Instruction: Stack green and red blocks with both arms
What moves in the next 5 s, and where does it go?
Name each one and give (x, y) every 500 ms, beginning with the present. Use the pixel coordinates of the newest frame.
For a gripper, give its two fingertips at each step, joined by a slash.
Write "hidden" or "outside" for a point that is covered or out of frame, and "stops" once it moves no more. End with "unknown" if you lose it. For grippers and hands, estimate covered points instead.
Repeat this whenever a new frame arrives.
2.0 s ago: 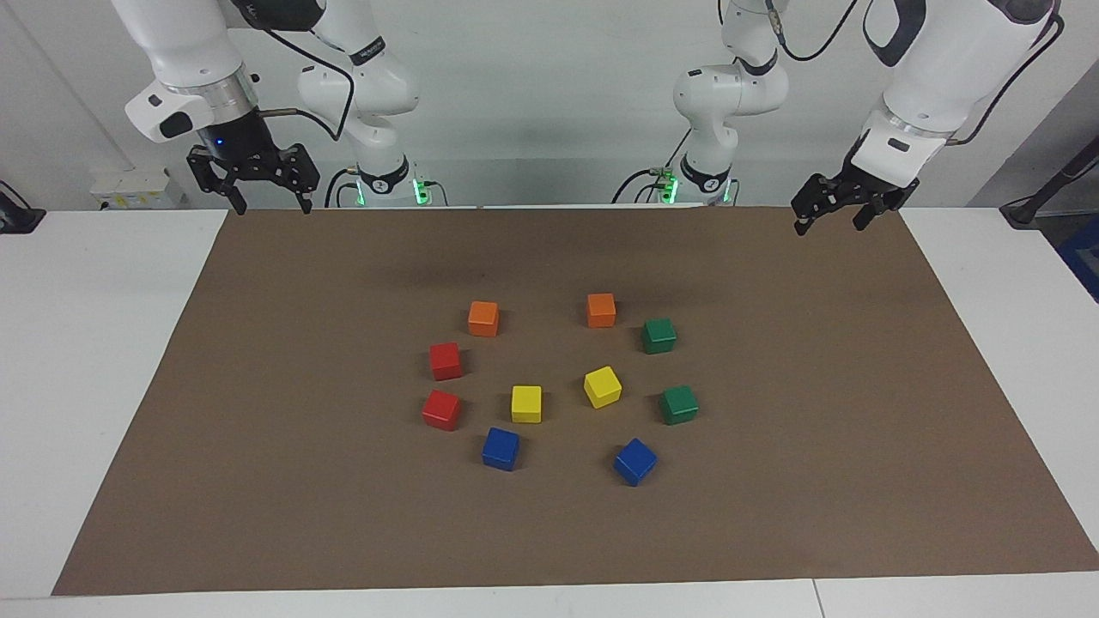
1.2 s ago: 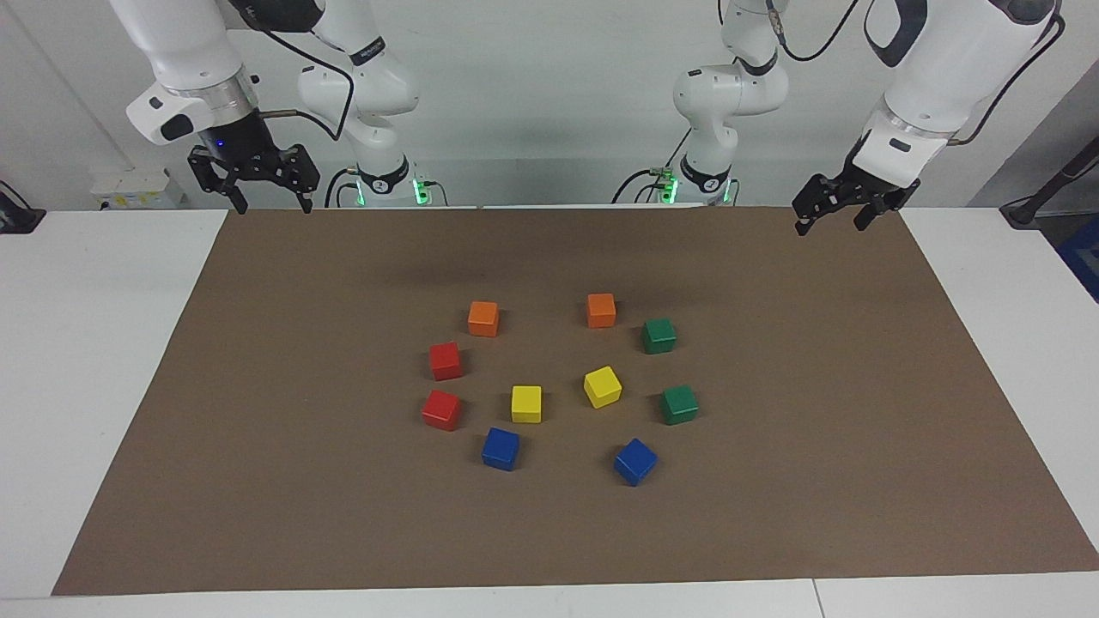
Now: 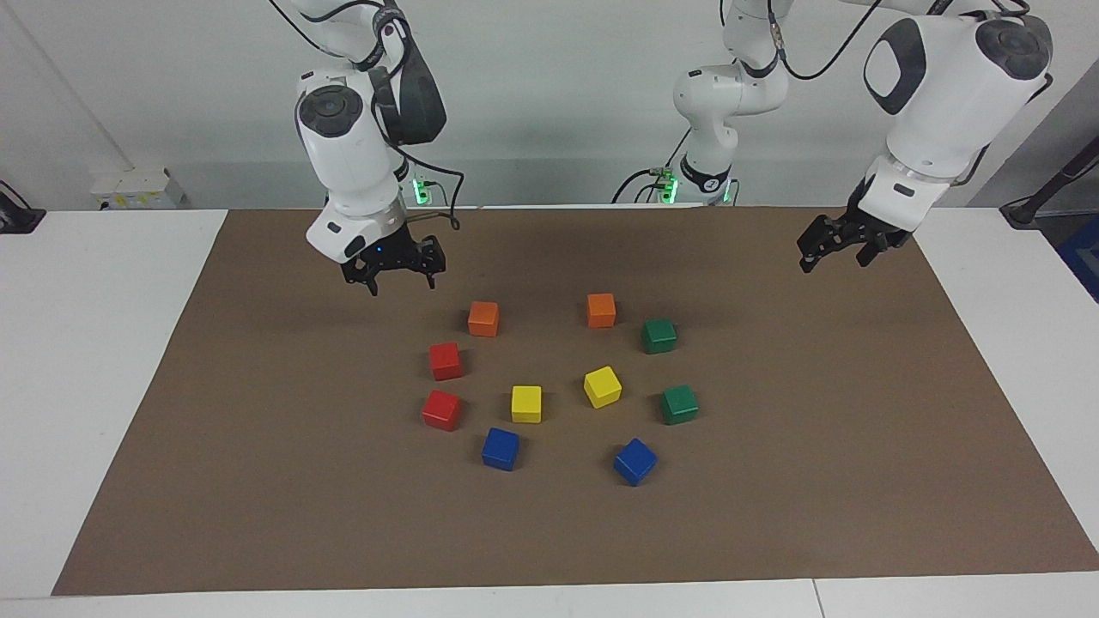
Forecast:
red block: (446, 360) (446, 360) (446, 360) (446, 360) (446, 360) (447, 360) (448, 360) (430, 362) (380, 362) (315, 357) (294, 360)
green block: (658, 335) (658, 335) (658, 335) (658, 335) (658, 335) (659, 335) (663, 336) (725, 339) (789, 343) (813, 348) (817, 355)
robot's left gripper: (810, 266)/(862, 260) (787, 317)/(832, 307) (701, 324)/(746, 314) (661, 331)/(704, 324) (645, 336)/(688, 329) (641, 341)/(682, 334) (646, 344)/(676, 337) (701, 344)/(725, 337) (809, 342)/(835, 340) (817, 351)/(843, 350) (806, 359)/(831, 358)
robot's right gripper: (377, 291)/(430, 285) (388, 310)/(439, 309) (410, 332)/(459, 331) (414, 345)/(463, 342) (417, 353)/(465, 350) (424, 357)/(470, 353) (427, 358)/(471, 355) (433, 362)/(460, 360) (342, 357)/(372, 355) (281, 352)/(311, 350) (280, 358)/(309, 353)

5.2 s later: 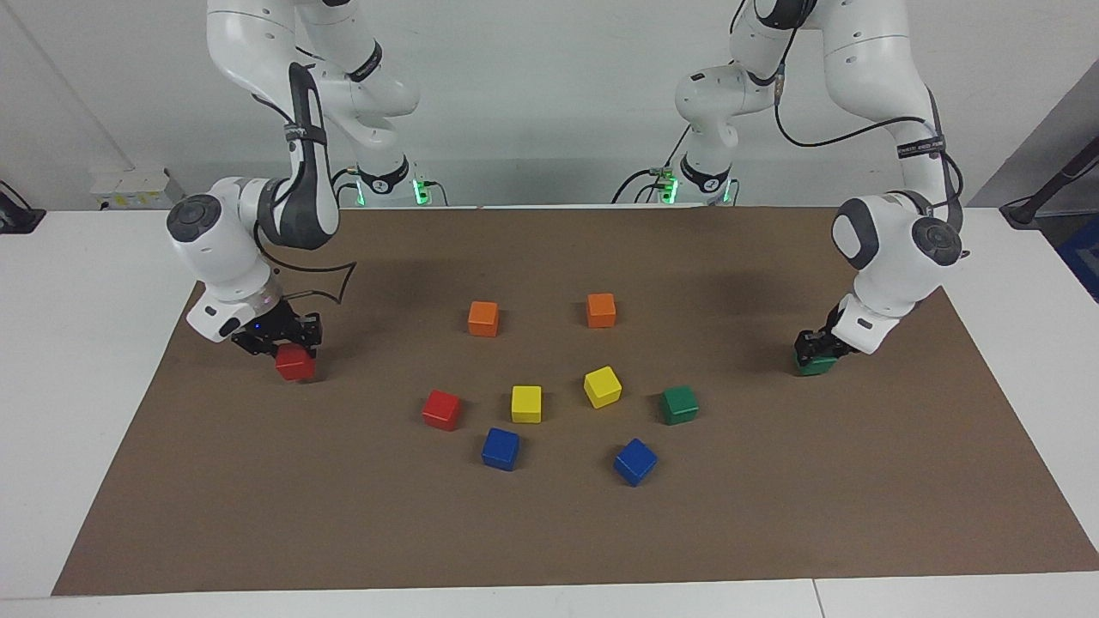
green block: (678, 405) (678, 405) (678, 405) (678, 405) (678, 405) (678, 405) (683, 401) (755, 373) (826, 349) (838, 342) (826, 344)
robot's left gripper: (804, 363)/(829, 360) (799, 365)/(826, 361) (815, 367)/(860, 360) (714, 379)/(759, 367) (667, 413)/(712, 399) (662, 416)/(704, 403) (671, 413)/(696, 404) (726, 386)/(752, 377) (833, 345)/(860, 341) (810, 346)/(836, 343) (811, 350)/(836, 347)
robot's right gripper: (283, 360)/(312, 355) (280, 365)/(308, 360) (280, 366)/(308, 361) (283, 366)/(312, 362) (271, 361)/(319, 354) (277, 339)/(332, 333) (373, 347)/(427, 345) (391, 380)/(444, 382) (402, 386)/(453, 393) (410, 401)/(455, 408) (413, 404)/(456, 410)

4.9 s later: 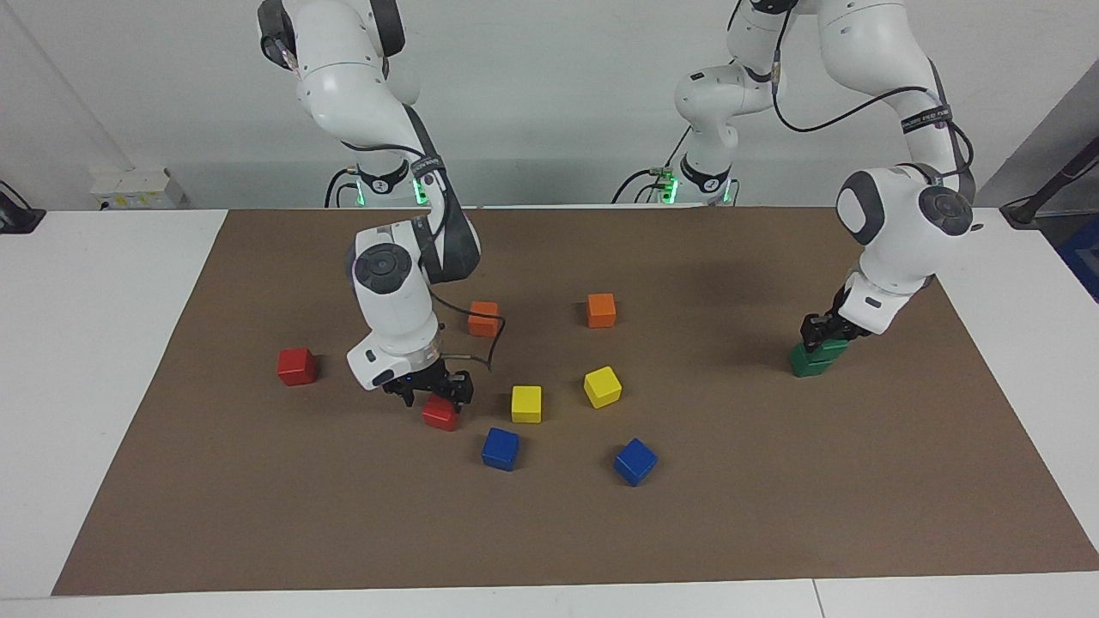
red block: (441, 410) (439, 410) (430, 406) (351, 372) (267, 350) (273, 352) (275, 352) (276, 352) stops
robot's left gripper: (811, 349)/(836, 345) (815, 352)/(840, 349) (816, 353)/(841, 350) (813, 354)/(839, 351) (808, 353)/(839, 350) (806, 351)/(849, 346) (834, 311)/(882, 306) (843, 274)/(896, 269) (834, 261)/(891, 259) stops
robot's right gripper: (412, 404)/(456, 410) (414, 404)/(457, 410) (420, 403)/(448, 407) (340, 370)/(372, 369) (253, 349)/(285, 343) (261, 351)/(293, 345) (264, 352)/(294, 348) (266, 352)/(295, 348) stops

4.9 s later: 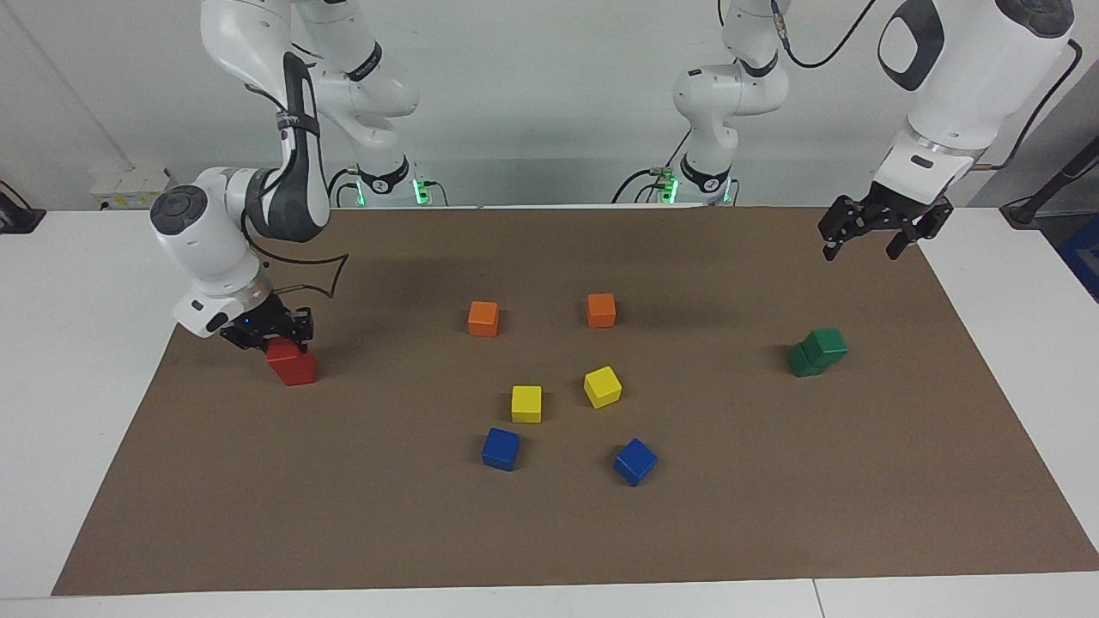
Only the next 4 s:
robot's right gripper: (273, 354)/(303, 350) (274, 354)/(303, 350) (261, 353)/(312, 345) (252, 346)/(305, 339) (257, 273)/(319, 267) (243, 248)/(305, 243) (249, 246)/(310, 243) (232, 245)/(294, 244) (230, 245)/(292, 245)

